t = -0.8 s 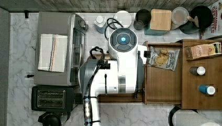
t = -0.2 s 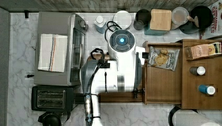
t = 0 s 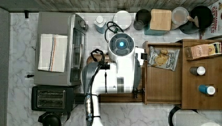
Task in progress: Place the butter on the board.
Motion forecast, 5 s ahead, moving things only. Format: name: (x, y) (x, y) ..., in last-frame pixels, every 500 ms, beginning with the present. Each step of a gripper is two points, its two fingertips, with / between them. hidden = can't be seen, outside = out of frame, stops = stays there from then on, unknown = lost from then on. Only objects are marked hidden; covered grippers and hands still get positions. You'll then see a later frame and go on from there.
gripper: (120, 63)/(118, 60) (115, 73)/(114, 71) (108, 83)/(107, 81) (100, 86)/(98, 84) (96, 81)/(94, 79) (97, 86)/(96, 84) (98, 90)/(96, 86) (101, 96)/(95, 85) (101, 96)/(94, 84) stops

